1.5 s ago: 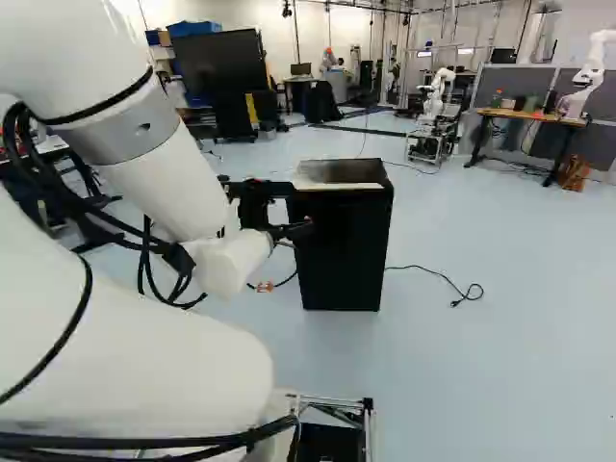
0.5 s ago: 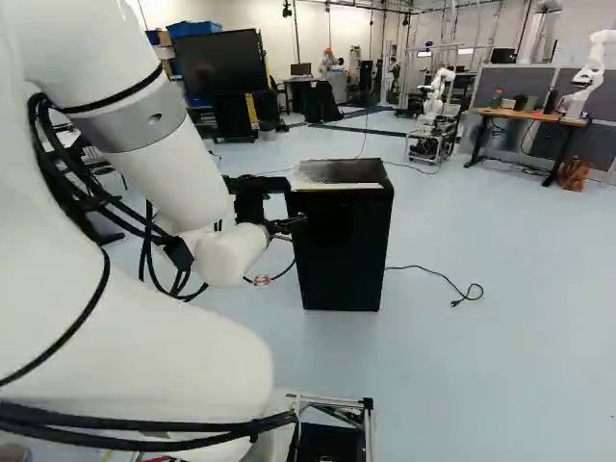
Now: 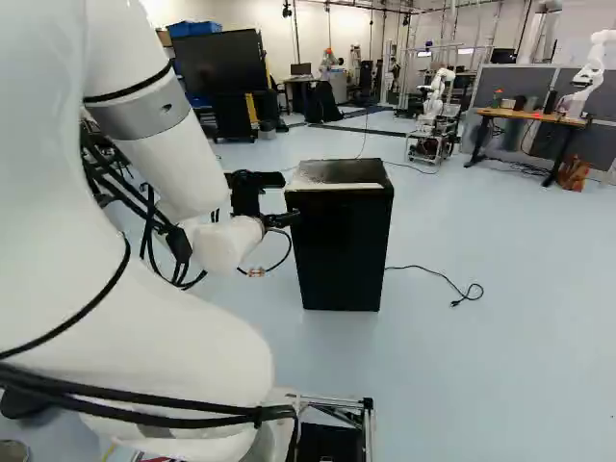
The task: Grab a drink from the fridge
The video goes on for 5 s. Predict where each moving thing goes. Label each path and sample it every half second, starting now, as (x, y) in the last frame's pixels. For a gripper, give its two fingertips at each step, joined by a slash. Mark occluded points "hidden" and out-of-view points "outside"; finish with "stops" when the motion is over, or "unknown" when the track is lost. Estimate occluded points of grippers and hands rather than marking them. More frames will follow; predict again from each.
black gripper with orange fingertips: (299, 212)/(260, 205) (295, 206)/(257, 198) (290, 201)/(253, 192) (286, 195)/(249, 185) (280, 191)/(244, 181) (277, 194)/(244, 181) (276, 199)/(245, 186) (276, 205)/(248, 190) (280, 205)/(255, 188) (284, 205)/(262, 186) (288, 205)/(269, 184)

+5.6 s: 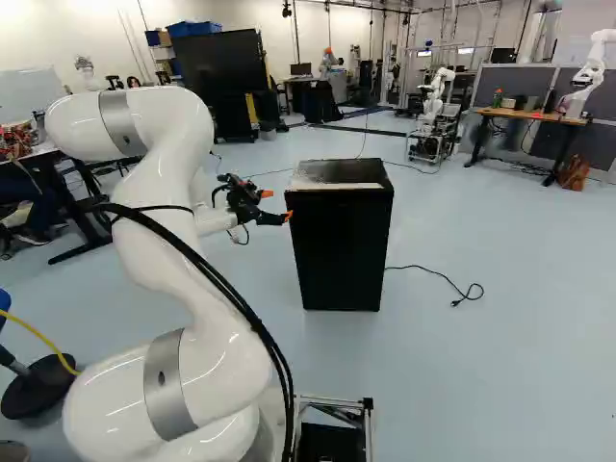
black gripper with orange fingertips: (293, 213)/(273, 193) (293, 211)/(273, 195) (294, 210)/(275, 196) (296, 209)/(277, 196) (300, 209)/(280, 195) (303, 209)/(285, 194) (305, 211)/(287, 196) (306, 214)/(288, 199) (308, 217)/(289, 202) (308, 222)/(289, 207) (309, 227)/(288, 212)

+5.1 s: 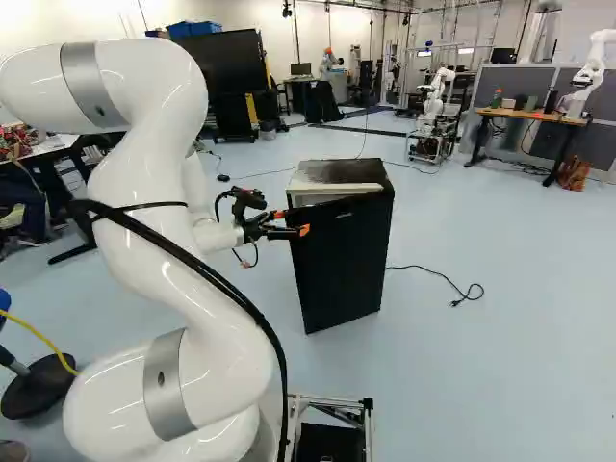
black mini fridge door: (341, 259) (341, 259) (342, 262) (343, 266) (346, 271) (353, 277) (360, 282) (366, 285) (373, 287) (382, 290) (398, 291)
black gripper with orange fingertips: (309, 227)/(288, 213) (311, 228)/(289, 214) (314, 235)/(291, 219) (320, 244)/(296, 226) (328, 253)/(305, 233) (339, 264)/(319, 241) (350, 274)/(334, 247) (362, 279)/(353, 248) (375, 280)/(372, 247) (392, 278)/(392, 243) (407, 276)/(414, 241)

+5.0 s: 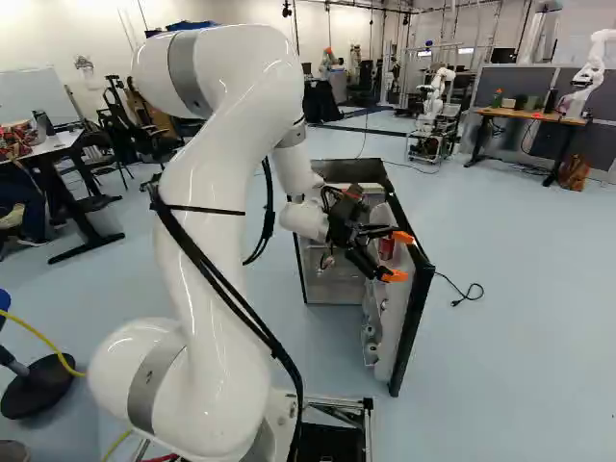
black mini fridge door: (398, 291) (412, 291) (416, 290) stops
black gripper with orange fingertips: (407, 276)/(414, 241) (425, 274)/(434, 239) (425, 270)/(428, 234) (413, 253)/(406, 223) (399, 232)/(379, 210) (382, 220)/(357, 205) (373, 215)/(344, 205) (359, 212)/(327, 209) (345, 217)/(313, 216) (337, 225)/(307, 225) (342, 234)/(311, 233)

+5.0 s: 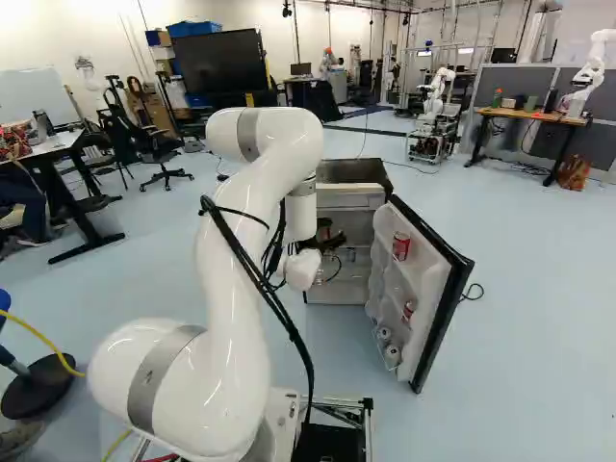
black gripper with orange fingertips: (342, 234)/(311, 233) (340, 240)/(310, 239) (339, 246)/(310, 245) (339, 253)/(311, 252) (339, 249)/(312, 248) (339, 245)/(313, 245) (339, 242)/(314, 241) (340, 238)/(315, 238) stops

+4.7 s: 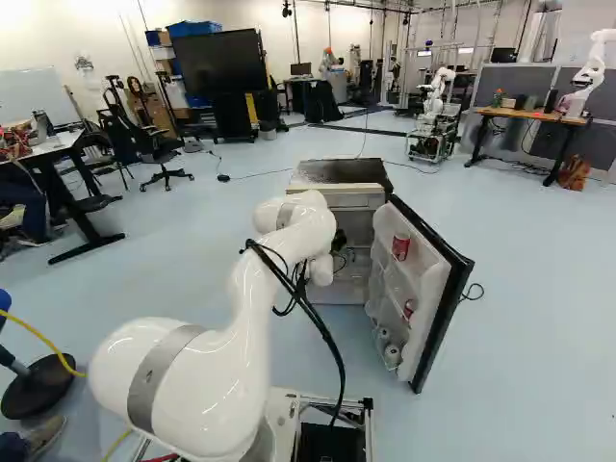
black gripper with orange fingertips: (340, 235)/(315, 235) (336, 234)/(315, 234) (331, 232)/(319, 232) (331, 230)/(319, 230) (331, 227)/(318, 227) (331, 225)/(318, 225) (330, 224)/(316, 224) (329, 223)/(315, 223) (330, 223)/(315, 223) (329, 218)/(314, 218) (329, 210)/(312, 210)

